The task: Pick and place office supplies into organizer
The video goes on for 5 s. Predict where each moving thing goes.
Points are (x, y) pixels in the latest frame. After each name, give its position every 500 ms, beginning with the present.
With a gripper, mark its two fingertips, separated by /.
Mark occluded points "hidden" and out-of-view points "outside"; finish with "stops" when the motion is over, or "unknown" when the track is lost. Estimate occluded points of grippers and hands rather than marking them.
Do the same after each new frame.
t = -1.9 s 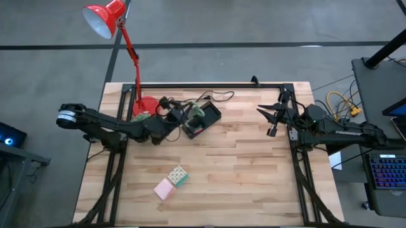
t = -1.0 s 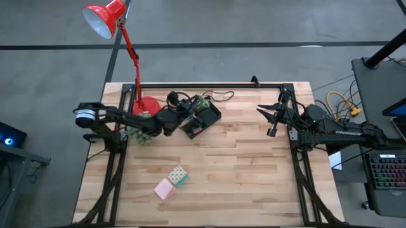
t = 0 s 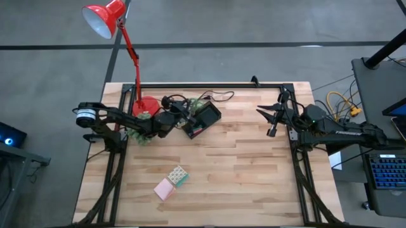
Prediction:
robot's left gripper: (188, 99)/(191, 101) (188, 99)/(193, 103) (188, 100)/(195, 106) (204, 146)/(204, 155) (191, 158)/(193, 166) (185, 176)/(190, 181) (181, 177)/(187, 182) (179, 178)/(185, 183) (177, 176)/(183, 181) (175, 176)/(181, 181) (173, 175)/(179, 180)

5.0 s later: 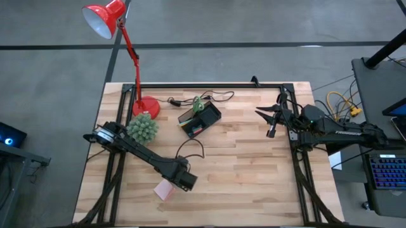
teal calculator: hidden hidden hidden hidden (222, 126) (221, 117) (218, 112) (220, 106) (225, 98) (222, 101) (225, 106)
robot's left gripper: (173, 175)/(179, 180) (175, 178)/(175, 178) (178, 179)/(178, 179) (197, 166)/(197, 166) (220, 136)/(220, 136) (219, 117)/(219, 117) (216, 114)/(216, 114) (219, 111)/(219, 111) (221, 99)/(221, 99) (218, 105)/(218, 105) (223, 108)/(223, 108)

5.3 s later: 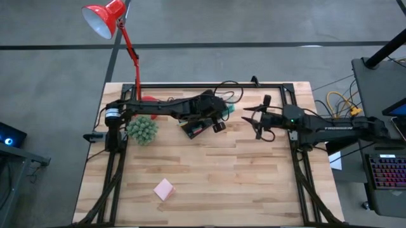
teal calculator: (226, 106) (226, 107) (226, 107) (225, 107) (225, 107) (224, 106) (216, 109) (210, 110) (207, 110) (207, 112) (207, 114)
robot's left gripper: (223, 109)/(223, 109) (222, 109)/(222, 109) (221, 109)/(221, 109) (221, 109)/(221, 109) (217, 109)/(219, 117) (205, 107)/(208, 117) (185, 105)/(191, 115) (182, 106)/(188, 116) stops
robot's right gripper: (242, 117)/(244, 110) (230, 112)/(231, 105) (228, 109)/(228, 104) (228, 108)/(228, 108) (228, 108)/(228, 108) (227, 107)/(227, 107) (222, 108)/(222, 108) (213, 109)/(213, 109) (212, 110)/(212, 110) (212, 111)/(212, 110) (208, 112)/(211, 108)

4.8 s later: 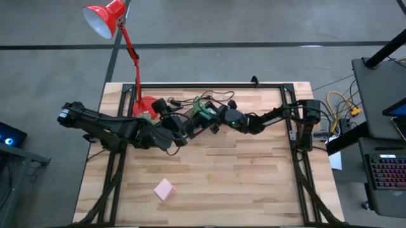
pink sticky note pad: (164, 189) (164, 189) (164, 189) (164, 189) hidden hidden hidden hidden hidden (175, 178) (182, 171)
robot's left gripper: (182, 107)/(188, 117) (182, 107)/(188, 117) (192, 135)/(195, 146) (185, 169)/(190, 178) (169, 188)/(176, 195) (160, 197)/(168, 203) (159, 195)/(167, 201) (162, 197)/(163, 199) (162, 197)/(162, 197) (167, 185)/(167, 185) (175, 177)/(175, 177)
robot's right gripper: (210, 112)/(212, 110) (208, 112)/(212, 107) (218, 108)/(221, 103) (232, 108)/(235, 103) (231, 109)/(233, 104) (231, 109)/(233, 104) (231, 109)/(233, 104) (231, 109)/(233, 105) (230, 111)/(232, 107) (228, 148)/(226, 143) (215, 173)/(210, 165)

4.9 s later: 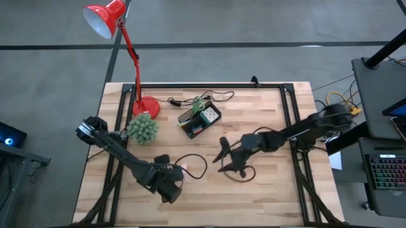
pink sticky note pad: (180, 172) (190, 165) (199, 164) (199, 164) (200, 160) (205, 150) (209, 138) (212, 125) (214, 113) (210, 112) (209, 112)
robot's left gripper: (173, 179)/(173, 179) (184, 171)/(184, 171) (191, 170)/(191, 170) (194, 170)/(194, 170) (193, 168)/(193, 170) (186, 161)/(188, 172) (181, 159)/(184, 170) (178, 155)/(181, 167) stops
robot's right gripper: (218, 170)/(213, 162) (202, 172)/(198, 164) (200, 169)/(196, 161) (199, 164)/(198, 160) (200, 159)/(200, 159) (204, 151)/(204, 151) (216, 134)/(216, 134) (219, 115)/(219, 114) (214, 109)/(214, 109) (208, 111)/(208, 111) (210, 109)/(210, 109)

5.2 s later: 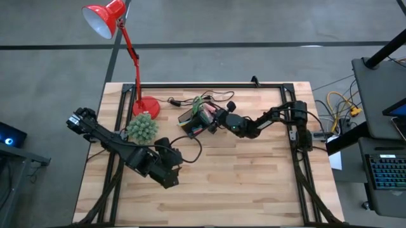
robot's right gripper: (209, 110)/(210, 109) (208, 111)/(211, 107) (208, 111)/(210, 107) (209, 111)/(209, 111) (209, 111)/(209, 111) (209, 114)/(211, 109) (209, 116)/(211, 109) (211, 118)/(211, 111) (213, 122)/(212, 115) (215, 126)/(214, 118) (223, 129)/(223, 121)

